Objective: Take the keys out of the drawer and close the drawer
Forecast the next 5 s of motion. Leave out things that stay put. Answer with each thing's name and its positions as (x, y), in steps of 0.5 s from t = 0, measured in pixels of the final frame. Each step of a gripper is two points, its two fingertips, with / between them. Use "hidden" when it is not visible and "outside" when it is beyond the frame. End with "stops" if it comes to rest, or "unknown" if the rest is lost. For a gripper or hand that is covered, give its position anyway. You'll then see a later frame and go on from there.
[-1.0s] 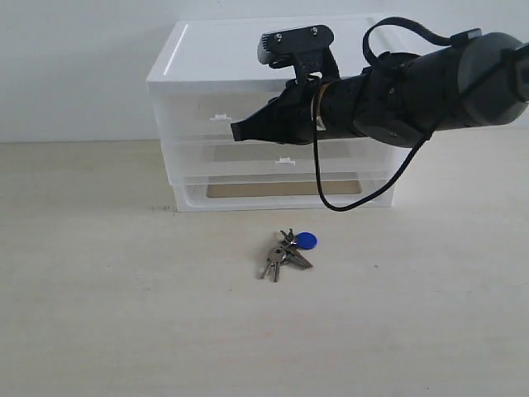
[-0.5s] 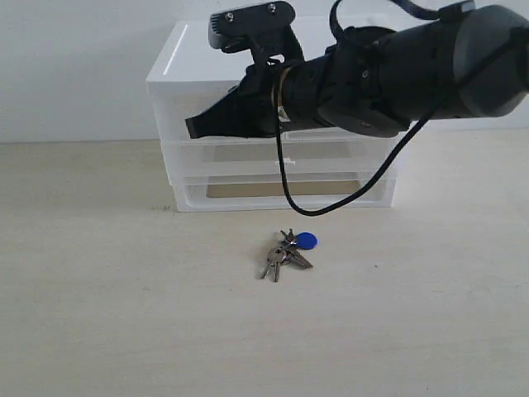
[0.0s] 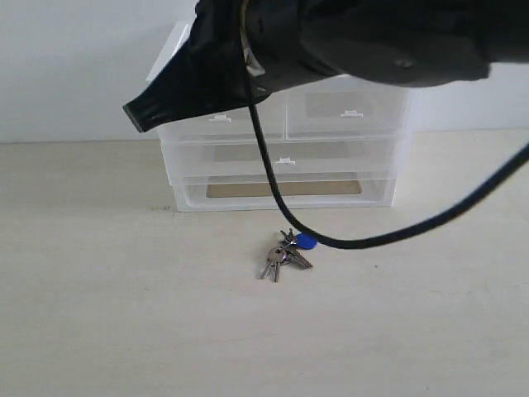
robot's right gripper: (197, 78)/(198, 77) outside outside outside outside outside outside outside outside outside outside

